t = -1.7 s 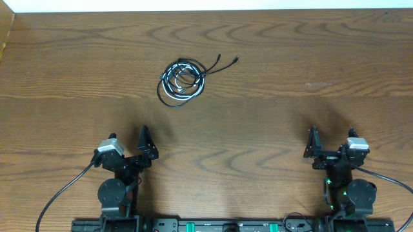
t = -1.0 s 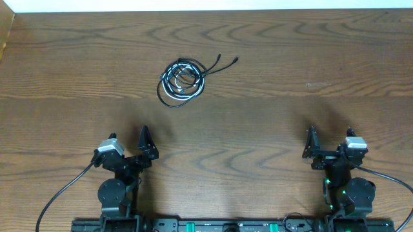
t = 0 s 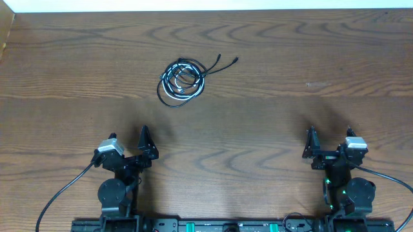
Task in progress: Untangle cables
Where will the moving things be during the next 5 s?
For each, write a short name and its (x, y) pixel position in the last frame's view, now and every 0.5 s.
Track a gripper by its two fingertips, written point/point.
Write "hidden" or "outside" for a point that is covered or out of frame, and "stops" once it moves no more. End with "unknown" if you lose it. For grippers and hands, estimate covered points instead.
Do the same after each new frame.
robot's left gripper: (120, 131)/(149, 126) (120, 131)/(149, 126) (120, 131)/(149, 126) (120, 131)/(149, 126) (120, 131)/(149, 126) (120, 131)/(149, 126) (140, 129)/(165, 131) (140, 119)/(170, 137) (136, 107)/(168, 115) (155, 100)/(182, 102) (152, 98)/(179, 90)
robot's right gripper: (311, 129)/(347, 130) (311, 129)/(347, 130) (312, 129)/(347, 130) (312, 129)/(347, 130) (311, 129)/(347, 130) (312, 129)/(347, 130) (305, 130)/(334, 130) (295, 143)/(319, 122) (306, 142)/(342, 128) (297, 143)/(328, 129) (284, 132)/(309, 130)

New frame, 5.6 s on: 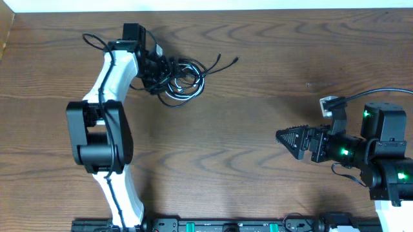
long black cable: (187, 81) (187, 81) (187, 81) (187, 81) (185, 81) (187, 79) (189, 77) (239, 95) (218, 99) (222, 97) (225, 95)
second black cable: (185, 77) (185, 77) (185, 77) (185, 77) (184, 80) (185, 85) (186, 90) (241, 111) (209, 108) (219, 108) (230, 108)
white cable: (182, 82) (182, 82) (182, 82) (182, 82) (181, 85) (181, 90) (181, 96) (237, 117) (203, 109) (214, 110) (225, 111)
robot's left gripper: (173, 83)/(188, 72) (177, 79)/(185, 72) (180, 78)/(185, 75) (180, 75)/(183, 73) (182, 74)/(183, 73) (174, 49)/(175, 48) (191, 44)/(192, 44) (232, 61)/(233, 61) (236, 67)/(237, 67) (236, 68)/(237, 67) (229, 75)/(230, 74)
robot's right gripper: (278, 133)/(300, 132) (279, 132)/(302, 131) (279, 133)/(302, 132) (279, 133)/(302, 132) (279, 132)/(302, 131) (276, 119)/(296, 119) (275, 110)/(292, 108) (274, 91)/(289, 95) (247, 91)/(264, 93) (231, 97)/(244, 92) (251, 94)/(251, 94)

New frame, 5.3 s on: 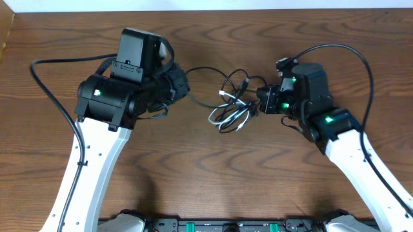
long black cable: (227, 94) (233, 88) (231, 104) (227, 105) (213, 104) (211, 102) (209, 104) (209, 113) stops
second black cable: (236, 108) (251, 102) (262, 145) (245, 153) (243, 155) (243, 155) (242, 156) (242, 156) (241, 159) (241, 159) (237, 160)
white cable: (231, 111) (246, 105) (258, 146) (245, 156) (243, 157) (243, 157) (243, 158) (243, 160) (242, 161) (242, 161) (238, 163)
robot's left gripper: (188, 80)/(189, 80) (157, 80)/(158, 80) (150, 82)/(152, 81) (157, 53)/(159, 52) (155, 28)/(156, 27) (155, 6)/(156, 6) outside (161, 39)/(164, 37) (155, 77)/(173, 70) (151, 83)/(176, 72) (150, 84)/(177, 73)
robot's right gripper: (259, 90)/(259, 90) (286, 69)/(286, 69) (296, 73)/(296, 73) (289, 72)/(289, 72) (288, 73)/(299, 77) (252, 96)/(279, 101) (224, 124)/(250, 124) (220, 136)/(244, 133) (217, 141)/(240, 134) (219, 151)/(239, 132) (234, 139)/(236, 136)

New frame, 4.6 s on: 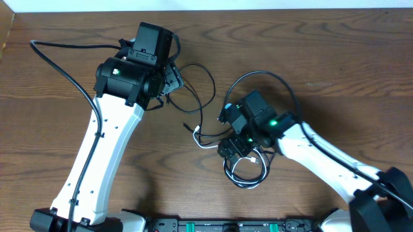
long black cable: (209, 115) (209, 116) (220, 104) (234, 89) (247, 77) (251, 77) (243, 78) (240, 77) (237, 76) (230, 76) (220, 77)
second black cable: (241, 159) (236, 161) (231, 143) (226, 121) (224, 102) (232, 96) (232, 95) (229, 94) (227, 94) (229, 94) (233, 95)
white cable: (242, 161) (237, 164) (234, 146) (231, 124) (232, 105) (245, 100) (231, 102) (228, 98) (225, 94) (221, 94) (217, 98)
robot's left gripper: (151, 83)/(177, 72) (150, 84)/(177, 73) (150, 84)/(177, 73) (150, 84)/(177, 73) (150, 85)/(177, 73) (162, 85)/(189, 77) (189, 89)/(214, 92) (198, 88)/(221, 90) (209, 85)/(223, 86) (215, 81)/(216, 82) (169, 84)/(170, 83)
robot's right gripper: (219, 152)/(239, 133) (235, 136)/(235, 136) (238, 92)/(238, 92) (269, 66)/(269, 66) (269, 40)/(269, 40) (251, 32)/(251, 32) (264, 10)/(264, 10) (247, 12)/(247, 12) (235, 17)/(235, 17) (241, 26)/(241, 26) (292, 51)/(292, 51)

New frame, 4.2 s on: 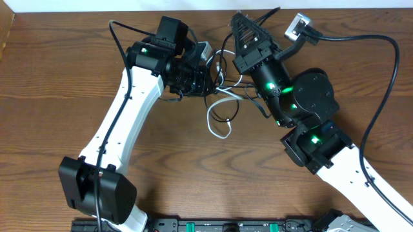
long black cable: (236, 76) (226, 76) (216, 77) (206, 77) (201, 87) (208, 90) (208, 77) (207, 75) (209, 75) (218, 77) (241, 78)
second black cable: (226, 93) (231, 95) (235, 96) (240, 97) (245, 106) (232, 102) (225, 102) (225, 105) (224, 107) (223, 109) (230, 107)
white cable: (223, 92) (219, 96) (216, 99) (212, 103) (228, 113) (222, 117) (221, 119) (222, 120) (223, 119) (225, 118) (233, 114)
robot's left gripper: (213, 85)/(219, 86) (198, 84)/(199, 83) (163, 82)/(164, 81) (149, 55)/(150, 55) (140, 55)/(142, 55) (181, 57)/(182, 57) (192, 31)/(192, 31) (190, 1)/(191, 1) outside (194, 20)/(194, 19) (179, 52)/(183, 50)
robot's right gripper: (236, 19)/(236, 19) (259, 38)/(259, 38) (308, 54)/(308, 54) (335, 66)/(335, 66) (309, 68)/(320, 76) (247, 84)/(274, 83) (222, 100)/(239, 80) (196, 96)/(217, 73) (195, 88)/(206, 80) (205, 67)/(205, 67) (257, 23)/(257, 23)

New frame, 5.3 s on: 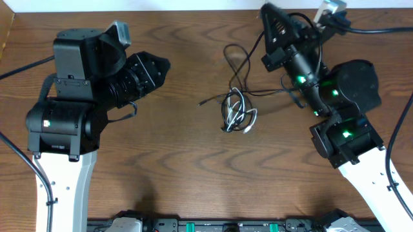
long black cable: (255, 79) (257, 87) (259, 95) (259, 98) (259, 98) (256, 99) (252, 100) (248, 100) stops
second black cable: (235, 106) (235, 109) (235, 111) (235, 112) (235, 112) (235, 112) (233, 114) stops
white cable: (239, 111) (238, 113) (237, 115) (237, 115) (238, 115) (238, 115) (235, 117) (232, 119) stops
robot's left gripper: (163, 62)/(171, 58) (156, 74)/(166, 69) (158, 83)/(171, 78) (180, 91)/(199, 90) (222, 110)/(238, 122) (246, 100)/(258, 118) (250, 92)/(265, 106) (260, 98)/(272, 111) (266, 91)/(275, 101) (268, 93)/(274, 100) (273, 93)/(273, 94)
robot's right gripper: (266, 7)/(266, 7) outside (304, 27)/(304, 27) (300, 51)/(300, 51) (302, 54)/(302, 54) (284, 61)/(284, 61) (260, 61)/(260, 61) (267, 61)/(267, 61) (263, 62)/(263, 62) (263, 62)/(263, 62) (259, 65)/(267, 70)

